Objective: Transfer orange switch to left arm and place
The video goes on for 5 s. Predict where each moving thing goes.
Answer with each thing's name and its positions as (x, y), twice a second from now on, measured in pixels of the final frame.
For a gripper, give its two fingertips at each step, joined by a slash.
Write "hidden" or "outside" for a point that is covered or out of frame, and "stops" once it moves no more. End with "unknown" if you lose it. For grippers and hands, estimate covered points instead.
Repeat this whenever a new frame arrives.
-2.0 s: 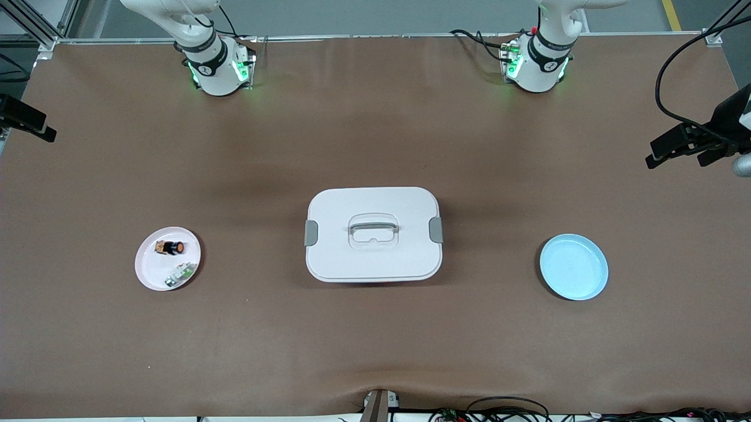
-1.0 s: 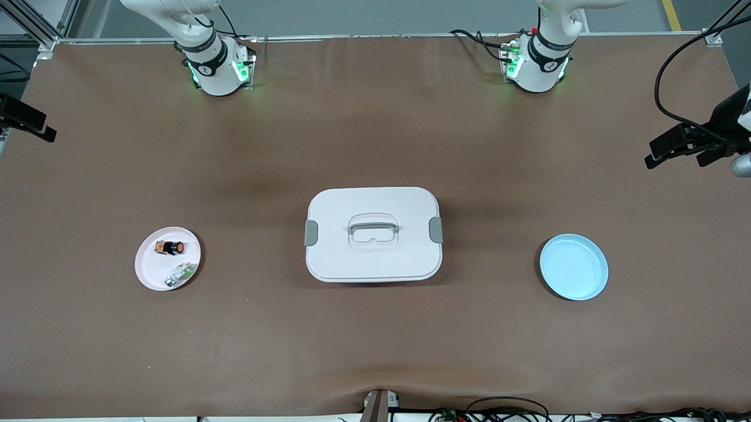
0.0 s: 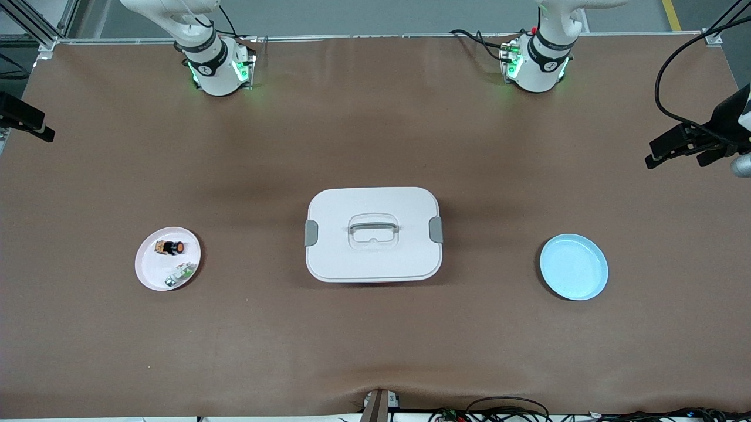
robot's right gripper: outside/(52, 137) outside/(52, 137) outside/(51, 137) outside/(41, 145) outside/(39, 161) (22, 185)/(64, 188) (71, 221)/(106, 224) (109, 230)/(141, 233) (125, 238)/(156, 240) (136, 245)/(166, 246) (144, 246)/(173, 248)

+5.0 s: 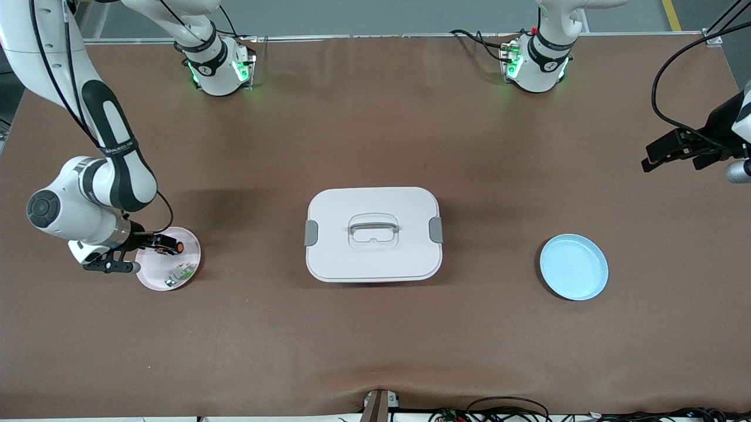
orange and black switch: (170, 247) (170, 247) (170, 247) (170, 247) (170, 247) (169, 247) (164, 246) (159, 244) (161, 241) (164, 233) (172, 228)
robot's right gripper: (143, 246)/(173, 247) (151, 247)/(179, 248) (156, 246)/(184, 247) (156, 245)/(184, 247) (161, 246)/(182, 247) (161, 245)/(182, 246) (153, 244)/(174, 245) (146, 238)/(168, 243) (152, 231)/(171, 240) (157, 221)/(175, 233) (166, 218)/(183, 233)

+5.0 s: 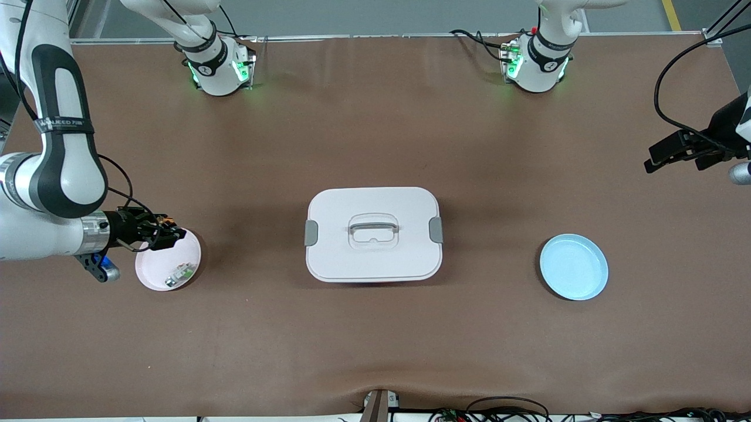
orange and black switch: (171, 229) (180, 220) (204, 211) (229, 202) (242, 192) (255, 189) (268, 191) (276, 190) (284, 190) stops
robot's left gripper: (649, 169)/(696, 166) (648, 169)/(695, 167) (639, 168)/(686, 167) (592, 161)/(634, 164) (529, 158)/(562, 161) (442, 163)/(474, 167) (385, 158)/(415, 164) (355, 165)/(384, 169) (328, 168)/(357, 172) (312, 156)/(342, 163) (298, 165)/(328, 172)
robot's right gripper: (166, 218)/(183, 233) (171, 209)/(187, 226) (207, 198)/(221, 220) (241, 187)/(253, 212) (247, 180)/(258, 207) (252, 169)/(261, 198) (275, 180)/(280, 208) (289, 181)/(293, 208) stops

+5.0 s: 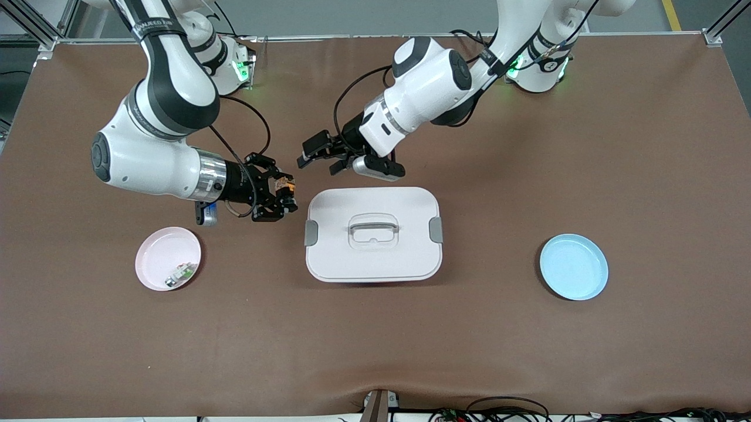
orange and black switch: (285, 190) (300, 183) (309, 179) (309, 179) (309, 179) (309, 179) (310, 182) (310, 185) (325, 175) (358, 162) (423, 154)
robot's left gripper: (299, 165)/(329, 171) (291, 179)/(320, 183) (290, 184)/(319, 189) (285, 180)/(314, 185) (287, 181)/(310, 185) (290, 182)/(301, 184) (292, 183)/(302, 185) (294, 184)/(305, 186) (305, 174)/(316, 176) (342, 159)/(353, 161) (410, 151)/(422, 152)
robot's right gripper: (291, 180)/(295, 207) (303, 172)/(308, 199) (310, 166)/(316, 193) (309, 167)/(314, 195) (309, 168)/(314, 195) (310, 167)/(315, 195) (310, 167)/(315, 195) (304, 165)/(310, 201) (237, 167)/(250, 199) (170, 169)/(193, 192) (121, 183)/(157, 190)

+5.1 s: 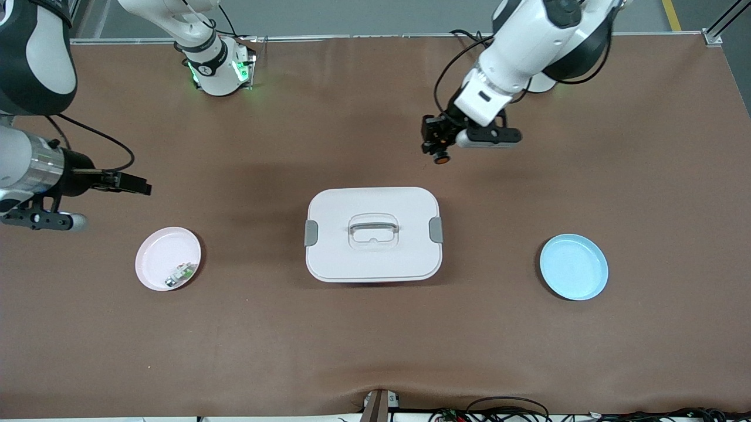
orange and black switch: (440, 154) (519, 152) (617, 156) (668, 165) (687, 186) (672, 215) (655, 239) (630, 243) (612, 249) (595, 255) (579, 262)
robot's left gripper: (424, 150)/(436, 150) (501, 149)/(514, 149) (594, 152)/(606, 152) (642, 160)/(655, 160) (663, 182)/(677, 181) (656, 201)/(671, 200) (632, 243)/(644, 238) (618, 251)/(623, 240) (604, 260)/(604, 247) (589, 268)/(587, 255) (574, 269)/(573, 257)
robot's right gripper: (108, 186)/(147, 190) (53, 192)/(96, 188) (28, 180)/(75, 176) (7, 174)/(56, 171) (2, 170)/(52, 166) (4, 163)/(55, 158) (5, 156)/(55, 150) (5, 150)/(54, 149) (4, 148)/(56, 147) stops

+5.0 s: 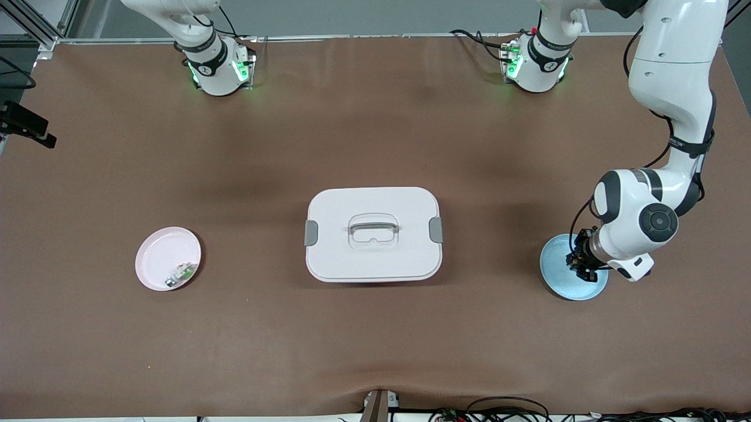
robot's left gripper: (574, 269)/(573, 258) (571, 271)/(570, 260) (571, 278)/(569, 259) (574, 286)/(571, 256) (578, 290)/(577, 259) (595, 267)/(607, 238) (619, 233)/(643, 209) (648, 205)/(682, 188) (657, 190)/(697, 175) (667, 184)/(712, 174) (662, 185)/(710, 179)
robot's right gripper: (2, 143)/(52, 144) outside/(49, 144) outside/(45, 142) outside/(45, 131) outside/(46, 131) outside/(44, 131) outside/(44, 134) outside/(44, 134) outside/(48, 133) stops

